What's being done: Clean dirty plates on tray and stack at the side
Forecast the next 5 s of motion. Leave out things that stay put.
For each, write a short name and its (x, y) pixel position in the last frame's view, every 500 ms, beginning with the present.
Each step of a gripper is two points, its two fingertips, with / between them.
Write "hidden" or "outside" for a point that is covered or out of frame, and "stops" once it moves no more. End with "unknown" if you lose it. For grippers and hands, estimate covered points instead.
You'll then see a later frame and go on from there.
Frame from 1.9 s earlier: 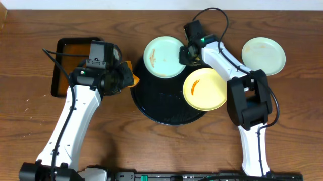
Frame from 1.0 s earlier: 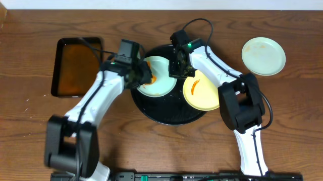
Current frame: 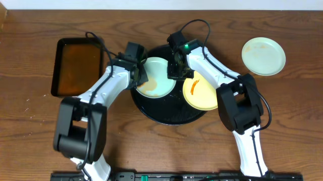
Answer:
pale green plate: (155, 77) (155, 78) (155, 78) (155, 78) (155, 78) (154, 76) (158, 71) (166, 69) (164, 69) (159, 66) (172, 49)
orange and green sponge: (141, 76) (142, 75) (144, 75) (143, 79) (143, 83) (137, 77) (130, 65) stops
robot's left gripper: (136, 81)/(137, 80) (153, 74)/(154, 74) (136, 78)/(137, 78) (149, 77)/(149, 77) (150, 86)/(151, 86) (124, 76)/(125, 76) (131, 73)/(131, 72) stops
robot's right gripper: (175, 78)/(175, 78) (176, 78)/(176, 78) (176, 78)/(176, 78) (175, 79)/(175, 79) (175, 79)/(175, 79) (173, 79)/(173, 79) (181, 47)/(181, 47) (185, 43)/(195, 40) (177, 68)/(185, 67) (175, 61)/(175, 61) (192, 54)/(192, 54)

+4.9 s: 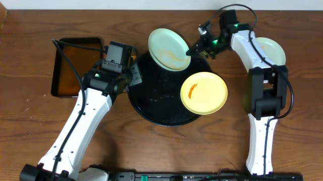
pale green plate: (170, 50) (183, 46) (181, 43) (182, 42) (189, 45) (228, 45) (272, 43) (264, 57) stops
yellow plate: (204, 93) (204, 93) (204, 93) (204, 93) (204, 93) (204, 93) (204, 93) (204, 93) (204, 93) (204, 93) (192, 88)
robot's right gripper: (187, 53)/(187, 53) (206, 39)/(206, 39) (199, 35)/(199, 35) (193, 29)/(193, 29) (192, 32)/(192, 32) (258, 37)/(258, 37) (297, 50)/(297, 50) (270, 61)/(280, 69) (222, 83)/(245, 91) (217, 98)/(230, 103) (215, 94)/(215, 94)

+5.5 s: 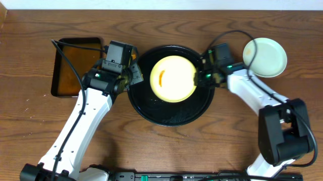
yellow plate: (174, 79) (169, 88) (170, 86) (170, 86) (170, 86) (169, 86) (168, 86) (167, 86) (167, 86) (169, 86) (173, 78)
orange and green sponge: (130, 65) (148, 71) (168, 79) (160, 81) (158, 78) (165, 77) (154, 78) (154, 83) (154, 88) (140, 74) (130, 73)
round black tray: (171, 85) (172, 85) (171, 85) (171, 85) (171, 85) (171, 85) (170, 85) (169, 85) (167, 85) (165, 85) (164, 85)
robot's left gripper: (132, 73)/(133, 73) (150, 76)/(150, 76) (169, 82)/(170, 82) (158, 89)/(159, 89) (159, 75)/(160, 75) (167, 80)/(168, 80) (143, 77)/(144, 77) (165, 80)/(165, 80) (151, 93)/(152, 93) (136, 79)/(137, 79) (123, 79)/(124, 78)
robot's right gripper: (195, 79)/(195, 79) (190, 86)/(190, 86) (190, 84)/(190, 84) (190, 84)/(190, 84) (190, 84)/(190, 84) (190, 84)/(190, 84) (189, 84)/(189, 84) (190, 84)/(190, 84) (190, 84)/(190, 84) (188, 84)/(188, 84) (197, 64)/(197, 64)

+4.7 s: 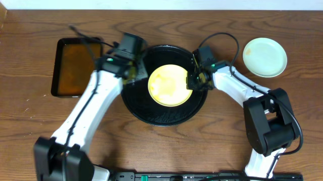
yellow plate: (171, 85) (174, 74) (180, 57) (190, 36) (179, 55) (250, 47) (267, 57) stops
orange and green sponge: (134, 68) (128, 76) (124, 78) (121, 77) (122, 77) (122, 77) (119, 76) (97, 68) (77, 80) stops
robot's left gripper: (134, 73)/(135, 72) (124, 79)/(125, 79) (124, 78)/(125, 78) (119, 77)/(120, 77) (120, 77)/(121, 77) (120, 78)/(121, 77) (120, 77)/(121, 77) (94, 60)/(95, 59) (68, 72)/(79, 62) (69, 67)/(84, 53) (70, 67)/(85, 53)
robot's right gripper: (192, 84)/(192, 84) (196, 63)/(196, 63) (193, 36)/(193, 36) (200, 21)/(200, 21) (193, 39)/(193, 39) (274, 48)/(274, 48) (284, 51)/(292, 58) (194, 61)/(213, 63) (164, 76)/(185, 72) (185, 82)/(213, 75) (190, 90)/(220, 84)

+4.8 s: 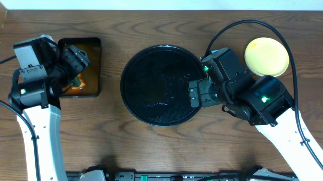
robot's left gripper: (70, 67)/(85, 53) (70, 67)/(85, 53) (70, 67)/(85, 53) (70, 67)/(85, 53) (70, 67)/(85, 53) (70, 67)/(85, 53) (70, 67)/(85, 53) (70, 67)/(85, 53) (80, 87)/(98, 76) (97, 108)/(116, 105) (97, 108)/(116, 106)
robot's right gripper: (190, 90)/(220, 83) (193, 94)/(223, 88) (198, 80)/(224, 76) (225, 95)/(249, 93) (231, 101)/(256, 98) (239, 102)/(267, 102) stops

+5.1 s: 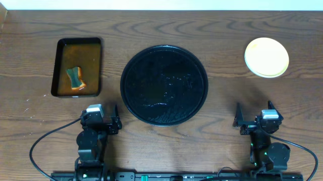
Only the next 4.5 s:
robot's left gripper: (96, 108)/(115, 106) (92, 104)/(112, 102) stops

